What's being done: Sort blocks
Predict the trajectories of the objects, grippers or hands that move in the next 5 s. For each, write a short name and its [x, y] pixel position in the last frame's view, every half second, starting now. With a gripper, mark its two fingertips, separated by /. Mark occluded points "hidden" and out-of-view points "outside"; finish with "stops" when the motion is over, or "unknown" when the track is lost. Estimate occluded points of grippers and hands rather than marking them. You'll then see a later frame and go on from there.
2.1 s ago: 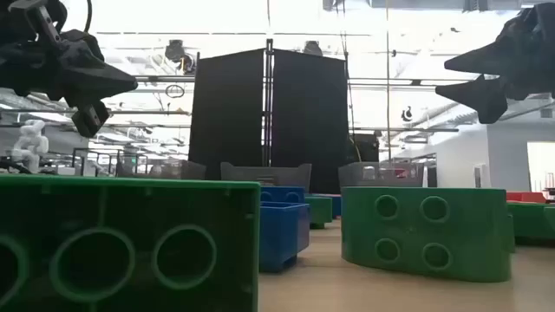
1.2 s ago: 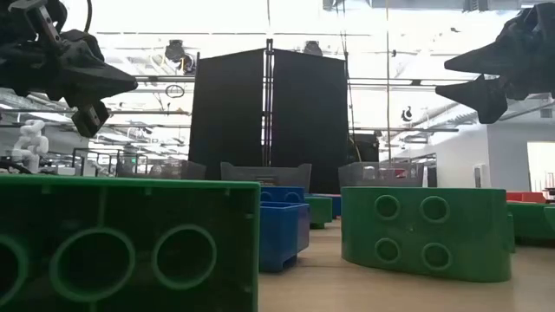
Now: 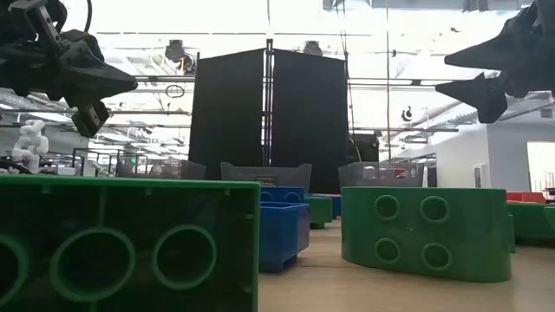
robot's left gripper: [133, 89]/[132, 85] [138, 89]/[137, 85] [147, 76]/[146, 72] [149, 78]/[149, 75] [149, 78]/[148, 74] [149, 80]/[148, 76] [148, 84]/[148, 81] [148, 87]/[148, 84] stops
robot's right gripper: [437, 73]/[430, 97] outside/[457, 9] outside/[423, 14] [484, 103]/[456, 100] [481, 160]/[449, 159] [415, 154]/[410, 161] [437, 185]/[440, 182] [438, 183]/[443, 182] [433, 182]/[467, 187] [443, 186]/[483, 191] [441, 199]/[485, 206]

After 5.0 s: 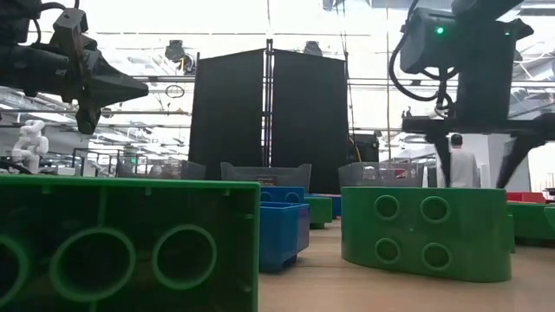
small red block: hidden hidden hidden hidden [378, 134] [379, 153] hidden hidden hidden hidden hidden
robot's right gripper: [441, 199]/[485, 206] [424, 196]/[463, 206] [438, 219]/[460, 223] [363, 152]/[371, 156] [369, 151]/[376, 152] [362, 160]/[382, 162] [350, 112]/[349, 129] [390, 157]/[381, 165] [409, 192]/[395, 195] [405, 226]/[400, 225] [316, 117]/[318, 118]

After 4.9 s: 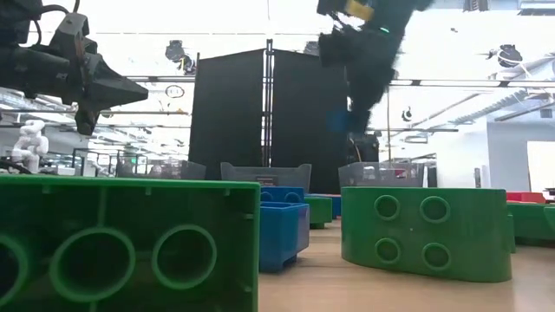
small blue block: [342, 121] [271, 111] hidden hidden hidden hidden hidden hidden hidden hidden hidden
robot's left gripper: [147, 96]/[147, 93] [147, 96]/[147, 93] [147, 97]/[147, 94] [146, 101]/[147, 98] [142, 106]/[143, 104] [141, 111]/[143, 110] stops
robot's right gripper: [338, 137]/[339, 138] [267, 127]/[271, 128] [262, 158]/[273, 160] [229, 89]/[237, 101] [151, 97]/[163, 110] [59, 107]/[88, 126] [22, 142]/[66, 149] [10, 183]/[58, 185] [12, 193]/[55, 195] [48, 202]/[65, 203] [79, 162]/[85, 164]

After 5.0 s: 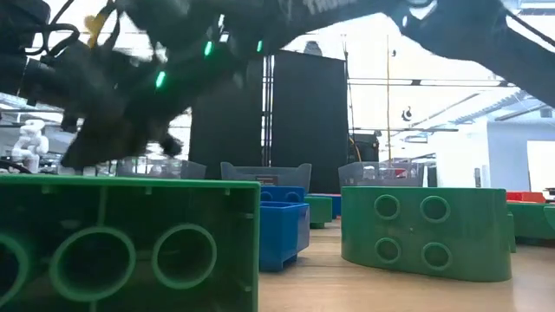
rounded green block: [426, 233] [426, 233] [426, 233] [426, 233] [426, 233] [437, 220] [468, 241] [290, 73] [208, 61] [174, 107] [169, 126]
robot's right gripper: [79, 162]/[85, 164] [288, 85]/[286, 96] outside/[348, 8] outside/[408, 22] [350, 132]/[357, 178] [365, 252]/[381, 260] [402, 307]/[413, 303] [253, 69]/[267, 80] [195, 57]/[203, 64] [160, 104]/[168, 110] [173, 120]/[181, 126]

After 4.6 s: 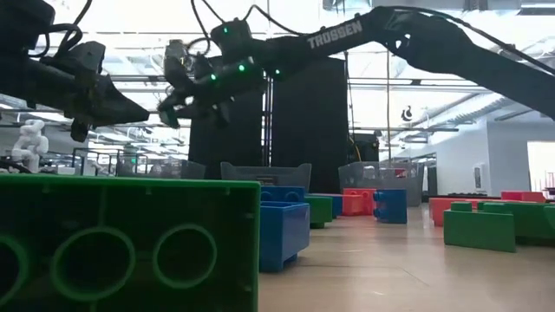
rounded green block: [169, 117] [169, 128] [169, 139] hidden hidden hidden hidden hidden hidden hidden hidden
green block: [552, 222] [552, 222] [552, 222] [552, 222] [552, 222] [552, 222] [552, 222] [552, 222] [552, 222] [542, 193] [517, 121]
robot's right gripper: [167, 112]/[175, 118] [172, 122]/[180, 128] [165, 135]/[172, 141] [163, 126]/[177, 140] [239, 56]/[244, 73] outside/[383, 20] [548, 48]/outside outside [532, 220]/outside outside [437, 158]/[461, 171]

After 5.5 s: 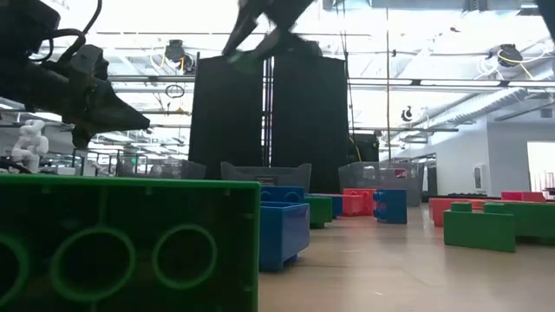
green block: [246, 62] [176, 109] [180, 143] [182, 144] hidden hidden hidden hidden hidden hidden hidden
green two-stud block: [479, 228] [479, 228] [479, 228] [479, 228] [479, 228] [479, 228] [479, 228] [479, 228] [479, 228] [470, 229] [466, 230]
rounded green block: [522, 222] [522, 222] [522, 222] [522, 222] [522, 222] [522, 222] [522, 222] [522, 222] [522, 222] [438, 217] [393, 214]
long red block: [475, 212] [475, 212] [475, 212] [475, 212] [475, 212] [475, 212] [475, 212] [475, 212] [475, 212] [424, 212] [398, 211]
blue studded block: [390, 206] [390, 206] [390, 206] [390, 206] [390, 206] [390, 206] [390, 206] [390, 206] [390, 206] [373, 206] [365, 205]
robot's left gripper: [147, 127]/[148, 124] [147, 130]/[148, 128] [147, 133]/[147, 131] [147, 133]/[147, 131] [147, 133]/[147, 131] [146, 134]/[147, 132] [145, 136]/[145, 134] stops
robot's right gripper: [227, 69]/[238, 77] [171, 105]/[178, 113] [177, 137]/[185, 143] [175, 133]/[185, 140] [168, 117]/[180, 130] [310, 68]/[313, 80] [456, 78]/[478, 80] [540, 156]/outside outside [494, 238]/[544, 236] [461, 226]/[504, 224]

